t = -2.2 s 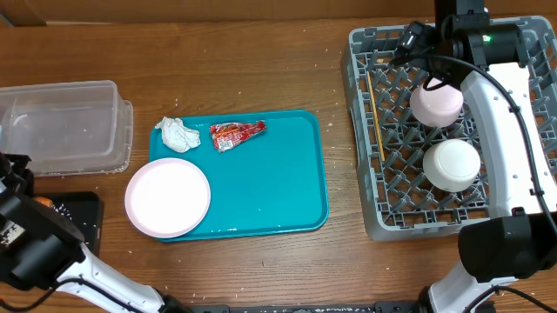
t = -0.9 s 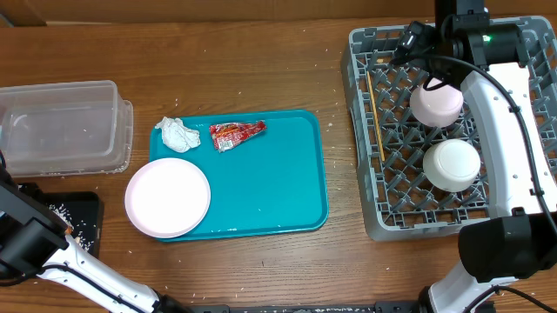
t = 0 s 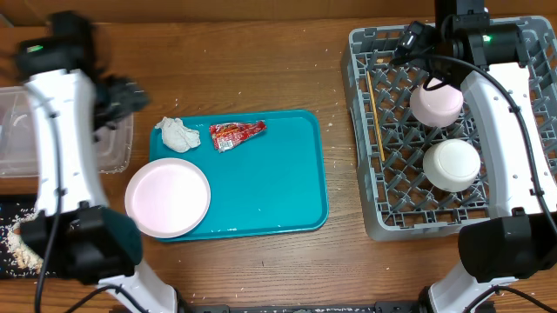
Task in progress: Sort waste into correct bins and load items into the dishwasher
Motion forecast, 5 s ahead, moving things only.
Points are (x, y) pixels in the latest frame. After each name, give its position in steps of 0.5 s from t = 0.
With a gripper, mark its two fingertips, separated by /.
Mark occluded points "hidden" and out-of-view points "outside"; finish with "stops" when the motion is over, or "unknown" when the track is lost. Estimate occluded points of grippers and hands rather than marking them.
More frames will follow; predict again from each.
robot's left gripper: (98, 140)/(133, 112) (174, 124)/(216, 112) (77, 133)/(113, 100) (45, 152)/(76, 114) (48, 150)/(78, 112) (48, 150)/(79, 112) (50, 150)/(80, 112) (106, 137)/(137, 102) (208, 110)/(247, 99) (232, 107)/(271, 119) (225, 121)/(257, 141)
robot's right gripper: (408, 48)/(452, 69) (408, 48)/(452, 69) (408, 48)/(452, 69) (376, 44)/(414, 67) (269, 90)/(308, 92) (240, 118)/(277, 114) (249, 129)/(286, 126) (308, 70)/(350, 77) (377, 45)/(417, 62) (381, 42)/(421, 60) (381, 42)/(421, 60)

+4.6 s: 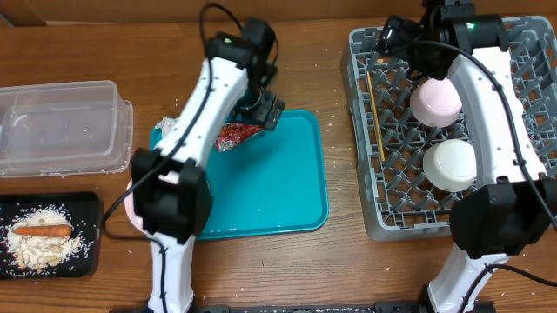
red snack wrapper: (235, 135) (236, 136) (235, 140) (227, 125) (214, 96) (120, 121) (73, 139) stops
robot's left gripper: (230, 111)/(268, 126) (225, 121)/(256, 141) (229, 130)/(248, 142) (237, 140)/(237, 140) (202, 73)/(202, 73) (58, 91)/(58, 91) (45, 128)/(74, 92) (142, 97)/(181, 77) (158, 122)/(198, 108) (156, 135)/(195, 126) (179, 139)/(194, 136)

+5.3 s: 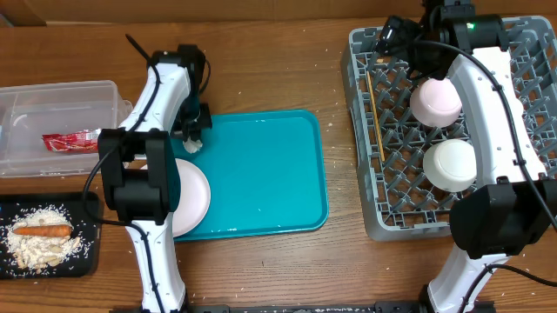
crumpled white napkin: (189, 140) (103, 97) (73, 135) (68, 143) stops
pink plate: (167, 197) (167, 197) (167, 197) (167, 197) (167, 197) (167, 197) (167, 197) (167, 197) (192, 191) (253, 160) (275, 148)
robot's left gripper: (188, 138)/(188, 138) (102, 74)/(105, 72) (43, 138)/(72, 111) (27, 124)/(62, 87) (13, 137)/(41, 93) stops
robot's right gripper: (381, 42)/(421, 60) (381, 42)/(421, 60) (381, 42)/(421, 60) (381, 42)/(421, 60) (357, 44)/(392, 64) (222, 124)/(260, 115) (186, 184)/(222, 166) (201, 190)/(226, 178) (229, 177)/(243, 171) (290, 140)/(305, 138) (303, 127)/(318, 127)

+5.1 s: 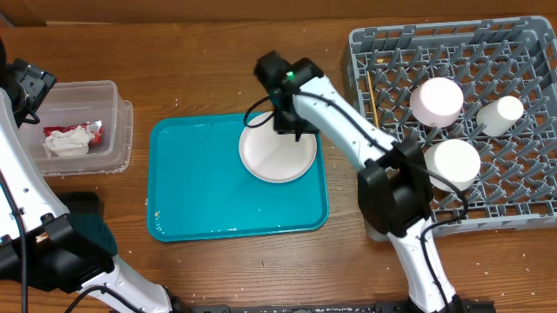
pink plate: (278, 147) (278, 147) (278, 147) (278, 147) (278, 147) (278, 147) (268, 153) (259, 160) (275, 141) (363, 50) (429, 30)
robot's right gripper: (288, 127)/(307, 126) (229, 142)/(257, 133) (242, 156)/(265, 147) (297, 135)/(318, 138) (296, 156)/(319, 165) (294, 165)/(311, 173) (286, 175)/(303, 183) (292, 178)/(294, 179) (293, 168)/(293, 168) (405, 62)/(405, 62) (475, 44)/(475, 44)

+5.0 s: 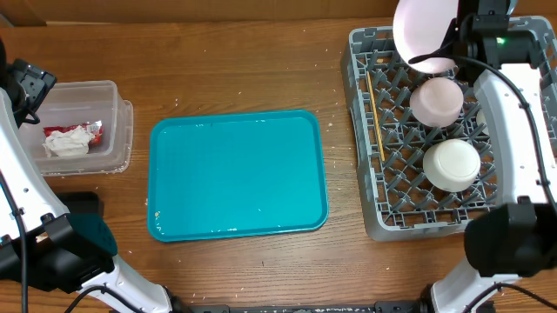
pink plate: (429, 30) (413, 47) (404, 53) (400, 62) stops
robot's right gripper: (475, 44)/(475, 44) (455, 60)/(455, 60) (446, 59)/(446, 59) (396, 77)/(423, 77) (401, 73)/(456, 88) (415, 134)/(464, 157) (409, 155)/(455, 182) (405, 147)/(451, 171) (407, 138)/(452, 149) (413, 163)/(454, 167) (413, 170)/(458, 172)

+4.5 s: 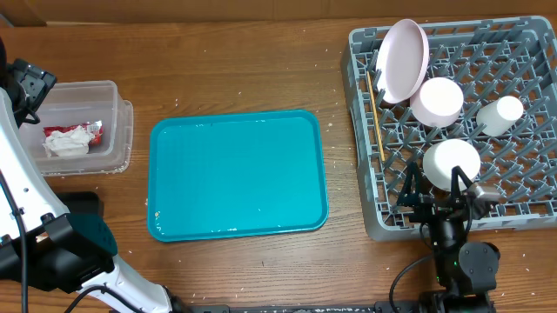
robot's left gripper: (14, 137)/(41, 93) (14, 137)/(41, 93) (14, 137)/(41, 93) (14, 137)/(41, 93) (14, 137)/(41, 93) (18, 134)/(47, 90) (24, 112)/(60, 63) (53, 178)/(97, 135) (120, 154)/(167, 134) (168, 167)/(210, 166) (163, 177)/(206, 176)

